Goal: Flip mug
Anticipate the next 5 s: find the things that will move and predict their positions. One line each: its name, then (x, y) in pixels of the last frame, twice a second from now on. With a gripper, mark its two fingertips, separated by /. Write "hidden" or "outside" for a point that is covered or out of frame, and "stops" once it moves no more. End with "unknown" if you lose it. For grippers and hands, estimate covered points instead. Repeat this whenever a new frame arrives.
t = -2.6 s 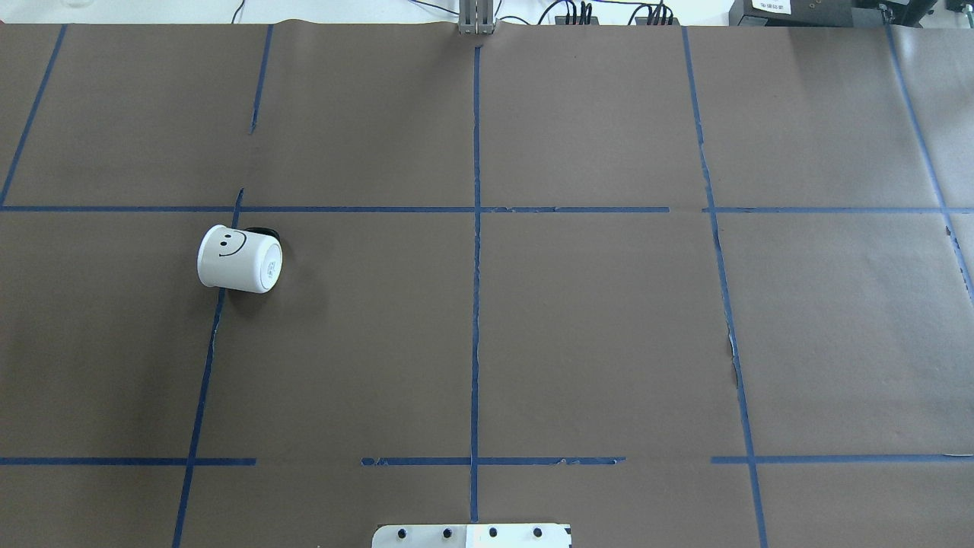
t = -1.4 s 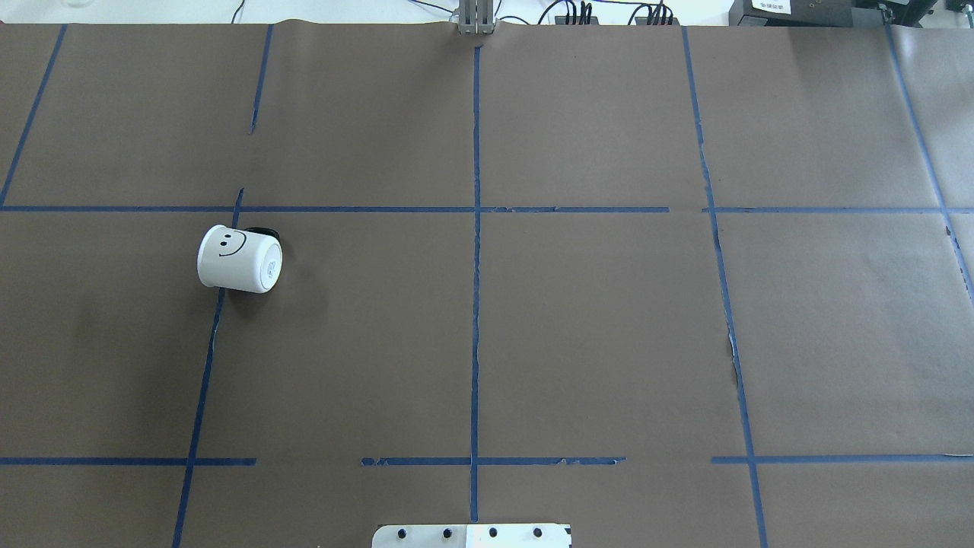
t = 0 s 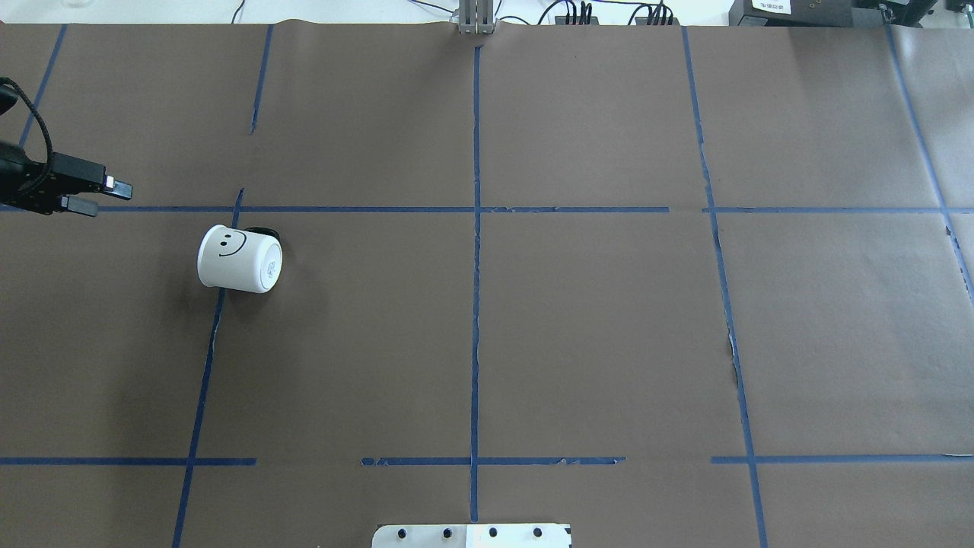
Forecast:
white smiley mug: (240, 259) (240, 259) (240, 259) (240, 259) (241, 259) (242, 259) (244, 261) (251, 269) (271, 251) (317, 228) (366, 222)
robot's left gripper: (96, 209)/(128, 195) (132, 220)/(160, 193) (191, 229)/(216, 199) (214, 237)/(240, 208) (222, 242)/(247, 215) (237, 236)/(247, 225) (248, 233)/(250, 230) (257, 242)/(259, 239) (278, 209)/(280, 206) (331, 199)/(334, 196) (387, 191)/(391, 188)

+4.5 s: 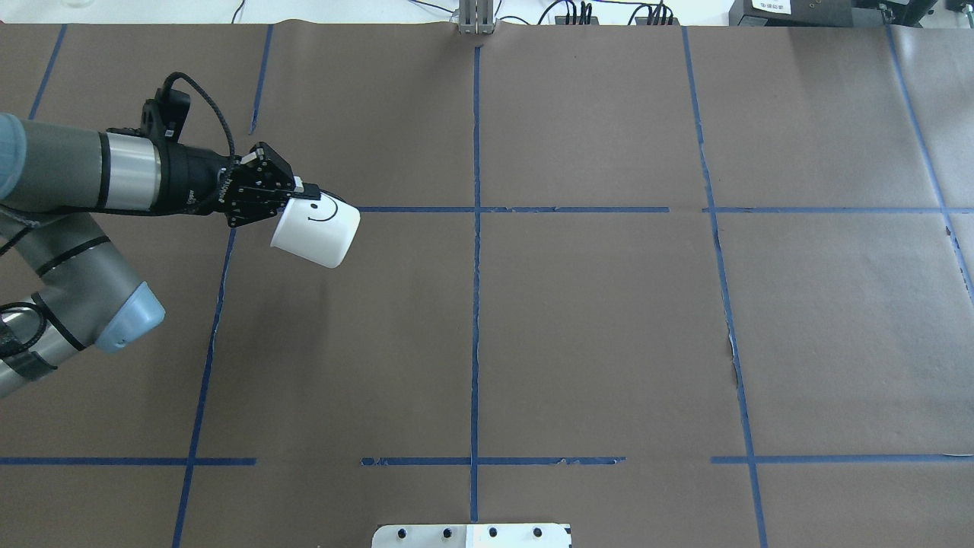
white smiley mug: (315, 228) (364, 223) (408, 218) (432, 234) (460, 254) (476, 270) (473, 279) stops
robot's left gripper: (328, 199)/(331, 195) (385, 192)/(389, 189) (429, 184)/(434, 182) (461, 204)/(467, 203) (480, 233)/(485, 232) (494, 253)/(500, 253) (495, 267)/(500, 266) (493, 266)/(500, 265) (474, 270)/(523, 260) (475, 259)/(536, 254) (448, 207)/(515, 213)

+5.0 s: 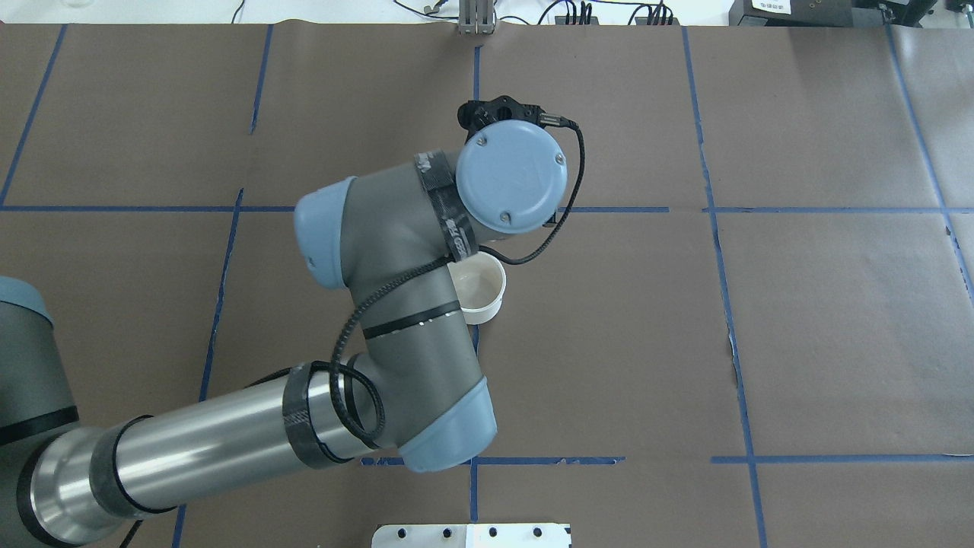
robot's left gripper: (446, 205)/(513, 211) (372, 155)/(439, 168) (288, 135)/(349, 149) (115, 93)/(177, 108) outside outside outside outside stops

